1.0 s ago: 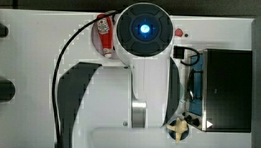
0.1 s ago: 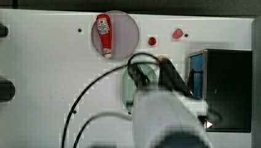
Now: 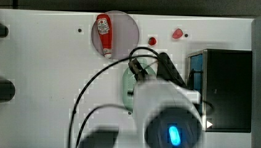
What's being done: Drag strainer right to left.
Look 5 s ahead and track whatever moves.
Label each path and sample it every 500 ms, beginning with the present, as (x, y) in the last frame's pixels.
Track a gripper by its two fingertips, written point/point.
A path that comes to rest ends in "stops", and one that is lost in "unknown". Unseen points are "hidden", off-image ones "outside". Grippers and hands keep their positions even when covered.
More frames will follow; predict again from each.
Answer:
green oval strainer: (139, 88) (139, 88) (139, 88) (130, 89) (126, 89) (125, 89) (117, 90) (105, 96) (96, 95) (84, 93) (73, 91)
gripper: (151, 92)/(137, 69) (139, 105)/(134, 88) (130, 92)/(128, 75) (122, 94)/(120, 79) (119, 96)/(117, 80) (116, 96)/(113, 80) (103, 98)/(102, 81) (91, 104)/(91, 87) (81, 100)/(82, 83) (72, 99)/(73, 82) (59, 97)/(59, 80)

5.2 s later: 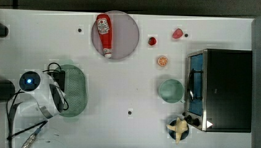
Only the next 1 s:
green oval strainer: (70, 91) (55, 90) (53, 90)
gripper: (56, 97)/(57, 80) (41, 96)/(42, 79) (49, 102)/(47, 85)

